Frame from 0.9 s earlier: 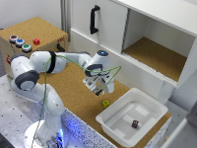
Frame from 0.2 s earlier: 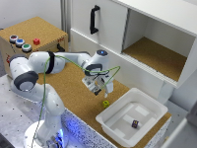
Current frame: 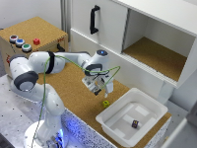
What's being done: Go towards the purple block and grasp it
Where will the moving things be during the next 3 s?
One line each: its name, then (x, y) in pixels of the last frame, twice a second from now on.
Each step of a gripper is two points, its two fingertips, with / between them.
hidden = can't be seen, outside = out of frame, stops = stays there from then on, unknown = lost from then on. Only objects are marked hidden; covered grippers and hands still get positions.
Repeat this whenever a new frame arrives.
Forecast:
gripper: (106, 92)/(100, 86) (107, 92)/(101, 85) (115, 91)/(112, 82) (122, 103)/(121, 94) (133, 117)/(133, 108) (136, 124)/(137, 115) (135, 125)/(136, 116)

